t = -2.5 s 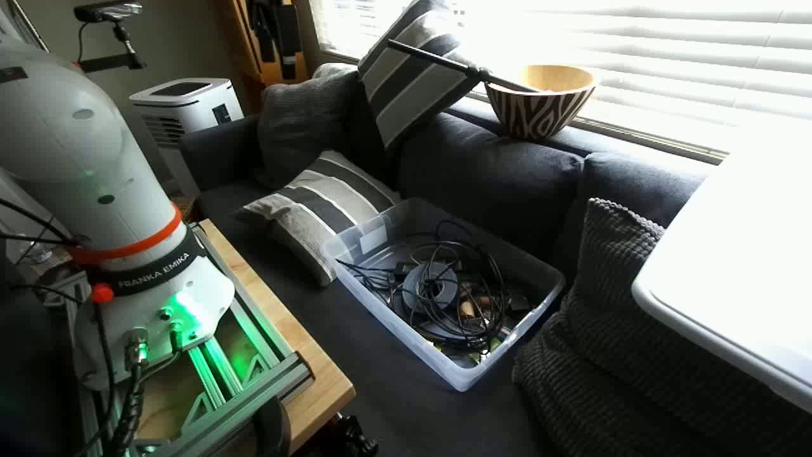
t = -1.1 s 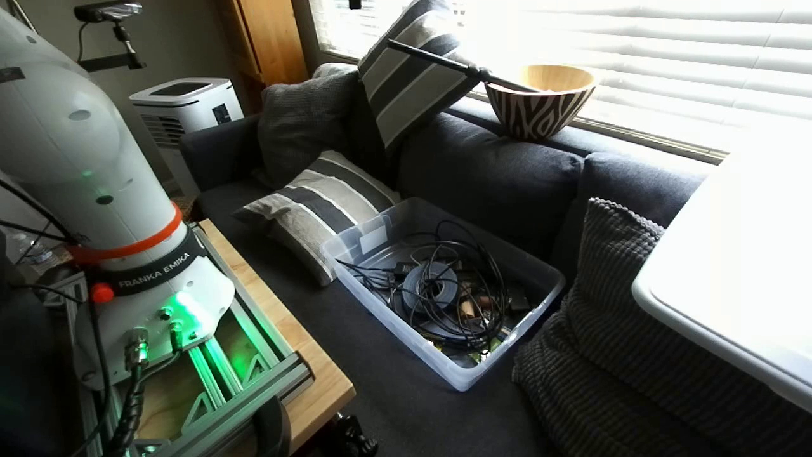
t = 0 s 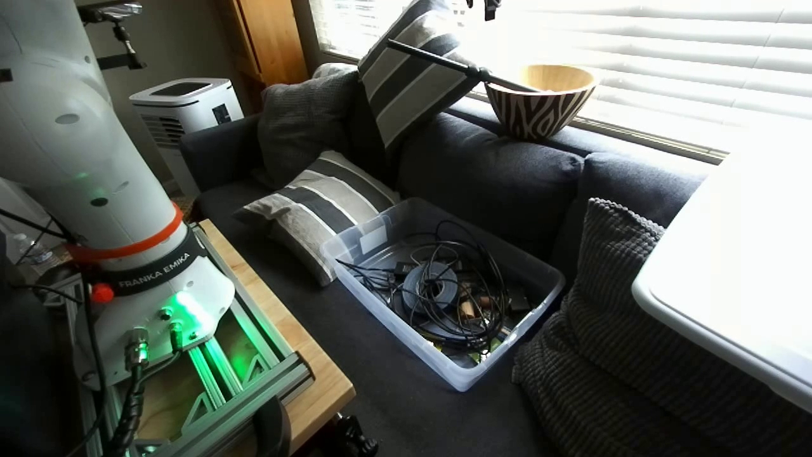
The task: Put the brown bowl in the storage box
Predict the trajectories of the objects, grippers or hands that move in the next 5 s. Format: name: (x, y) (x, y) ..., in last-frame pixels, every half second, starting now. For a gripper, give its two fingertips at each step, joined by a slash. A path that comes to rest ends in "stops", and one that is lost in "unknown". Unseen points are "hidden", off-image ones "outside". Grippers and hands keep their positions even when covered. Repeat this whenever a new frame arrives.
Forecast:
gripper: (491, 20)/outside (505, 34)/(495, 9) (505, 32)/(496, 7) (519, 61)/(513, 37) (537, 88)/(533, 64) (543, 107)/(540, 83) (541, 118)/(538, 93) (538, 119)/(537, 104) (537, 117)/(537, 111) (535, 117)/(536, 111) (527, 119)/(528, 113)

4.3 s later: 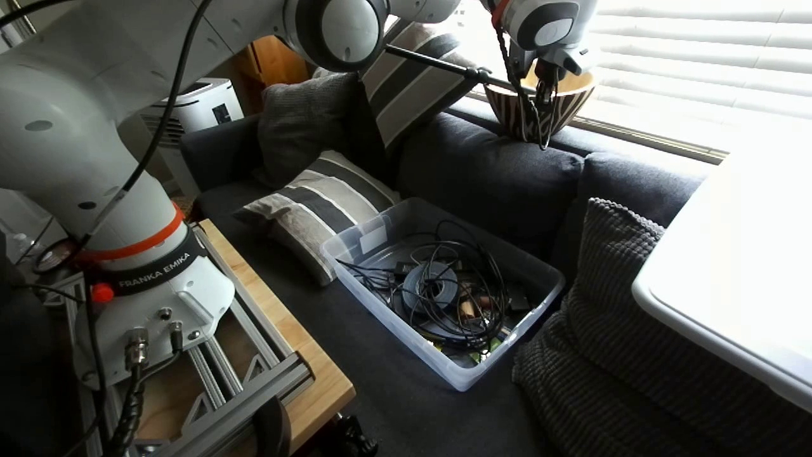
brown patterned wooden bowl: (539, 103) (536, 102) (532, 102) (532, 97) (520, 102) (522, 126) (523, 136) (523, 145) (513, 196) (485, 238) (477, 247)
black telescopic rod: (466, 72) (467, 68) (468, 63) (484, 66) (563, 93) (603, 110) (608, 120) (607, 133) (608, 198) (573, 262) (562, 276)
white checked cloth: hidden hidden hidden hidden hidden hidden hidden hidden (509, 199) (484, 246) (476, 256)
gripper: (537, 117)/(537, 111) (529, 117)/(529, 111) (530, 122)/(530, 116) (545, 122)/(545, 115) (546, 128)/(543, 120) (562, 150)/(557, 143) (565, 164)/(560, 156) (565, 167)/(560, 159) (562, 222)/(555, 214) (537, 271)/(530, 263) (513, 279)/(506, 272)

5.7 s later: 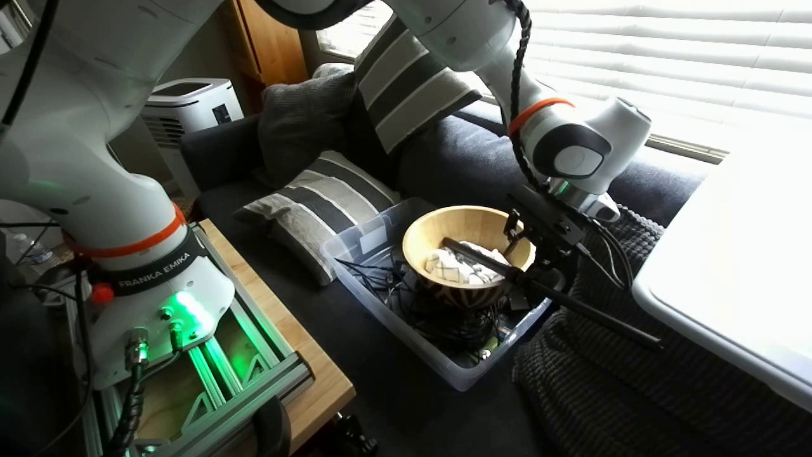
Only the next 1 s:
brown patterned wooden bowl: (468, 255) (476, 261) (484, 267)
black telescopic rod: (548, 292) (550, 303) (553, 313)
gripper: (526, 274)/(507, 257) (526, 245)/(497, 217) (532, 240)/(507, 209)

